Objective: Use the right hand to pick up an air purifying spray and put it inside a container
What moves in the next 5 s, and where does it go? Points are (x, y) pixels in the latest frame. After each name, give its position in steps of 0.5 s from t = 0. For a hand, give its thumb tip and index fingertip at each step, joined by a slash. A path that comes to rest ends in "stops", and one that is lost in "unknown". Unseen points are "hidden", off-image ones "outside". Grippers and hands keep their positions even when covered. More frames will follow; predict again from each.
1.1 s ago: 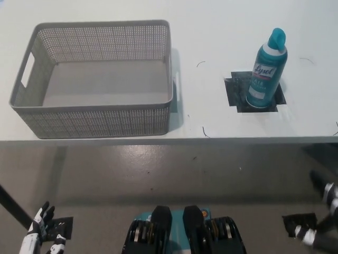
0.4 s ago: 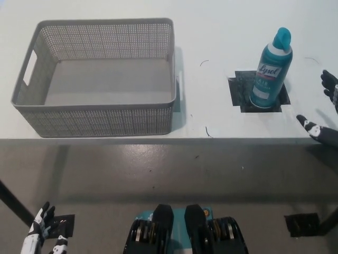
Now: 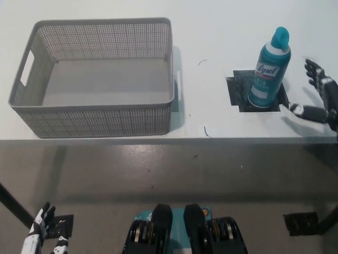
teal Lysol spray can: (270, 71) (270, 71) (270, 71) (252, 68) (248, 59) (260, 34) (233, 0) (156, 3) (131, 34) (122, 80) (120, 83)
left robot hand: (63, 224)/(48, 203) (63, 224)/(48, 203) (61, 223)/(46, 199) (60, 222)/(46, 199) (61, 222)/(49, 199) (60, 225)/(50, 202) (61, 227)/(52, 204) (65, 224)/(56, 201) (68, 222)/(59, 199) (69, 223)/(61, 200) (69, 223)/(62, 200)
right robot hand: (284, 103)/(306, 60) (269, 96)/(292, 58) (260, 101)/(280, 66) (240, 91)/(259, 58) (234, 74)/(254, 51) (242, 42)/(266, 35) (216, 2)/(240, 0) (138, 4)/(163, 0) (116, 29)/(138, 9) (119, 57)/(131, 19) (141, 37)/(158, 7)

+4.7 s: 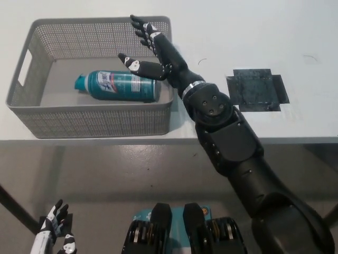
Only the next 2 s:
teal Lysol spray can: (119, 86) (120, 80) (118, 86) (117, 91) (120, 94)
left robot hand: (69, 223)/(61, 200) (70, 224)/(62, 201) (60, 225)/(58, 201) (51, 227)/(53, 203) (49, 228)/(46, 204)
right robot hand: (119, 55)/(130, 16) (156, 24)/(177, 0) (225, 152)/(240, 116) (278, 252)/(291, 206) (272, 246)/(293, 195)

